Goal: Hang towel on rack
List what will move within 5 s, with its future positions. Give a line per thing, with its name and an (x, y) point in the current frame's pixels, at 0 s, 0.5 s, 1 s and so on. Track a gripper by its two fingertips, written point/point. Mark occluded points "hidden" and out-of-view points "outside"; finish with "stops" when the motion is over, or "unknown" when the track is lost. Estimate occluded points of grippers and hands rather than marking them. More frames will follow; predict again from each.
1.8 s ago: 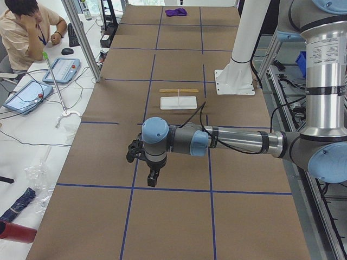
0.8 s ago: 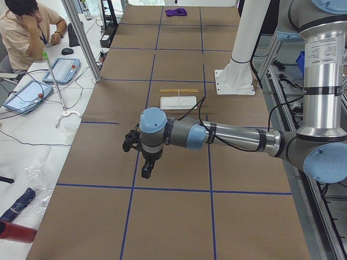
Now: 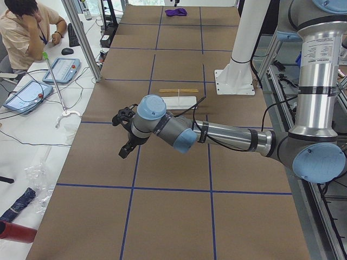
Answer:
purple towel: (176, 12) (176, 12) (176, 12) (176, 12) (176, 12) (174, 12) (166, 13) (159, 14) (156, 30) (159, 44) (167, 56)
robot's left gripper: (125, 156)/(138, 142) (125, 156)/(139, 143) (126, 157)/(140, 144) (127, 157)/(141, 144) (127, 157)/(141, 143) (127, 156)/(141, 143) (126, 154)/(140, 141) (124, 144)/(140, 133) (122, 117)/(135, 106) (137, 85)/(143, 72) (153, 65)/(151, 54)
robot's right gripper: (175, 8)/(172, 3) (175, 10)/(172, 5) (173, 14)/(170, 9) (174, 15)/(171, 11) (175, 15)/(173, 12) (172, 14)/(172, 14) (167, 9)/(167, 9) (157, 5)/(157, 5) (154, 15)/(154, 15) (156, 31)/(156, 30) (166, 39)/(165, 39)

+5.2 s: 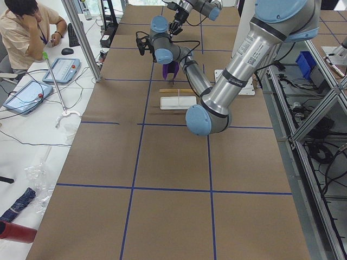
purple towel: (171, 60) (171, 61) (171, 61) (171, 61) (172, 62) (171, 63) (172, 69) (174, 78) (176, 86) (177, 90) (177, 92)
robot's left gripper: (155, 62)/(152, 54) (165, 60)/(161, 53) (166, 57)/(162, 50) (166, 58)/(163, 51) (167, 56)/(167, 55) (167, 56)/(167, 55) (167, 54)/(167, 54) (170, 56)/(170, 56) (174, 72)/(174, 72) (178, 90)/(178, 90) (178, 97)/(178, 97)
robot's right gripper: (168, 40)/(168, 40) (170, 41)/(170, 41) (170, 40)/(170, 40) (171, 40)/(171, 40) (171, 40)/(171, 39) (172, 41)/(171, 40) (175, 43)/(170, 40) (166, 41)/(161, 37) (161, 34)/(156, 29) (162, 27)/(157, 21) (164, 24)/(159, 18)

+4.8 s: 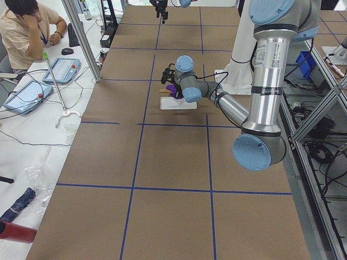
robot's left gripper: (178, 95)/(178, 95) (176, 103)/(178, 98) (163, 122)/(170, 110) (161, 152)/(165, 136) (164, 178)/(168, 160) (166, 191)/(170, 172) stops
robot's right gripper: (163, 24)/(158, 19) (164, 23)/(159, 17) (165, 17)/(162, 11) (172, 9)/(171, 3) (176, 5)/(177, 1) (173, 5)/outside stops

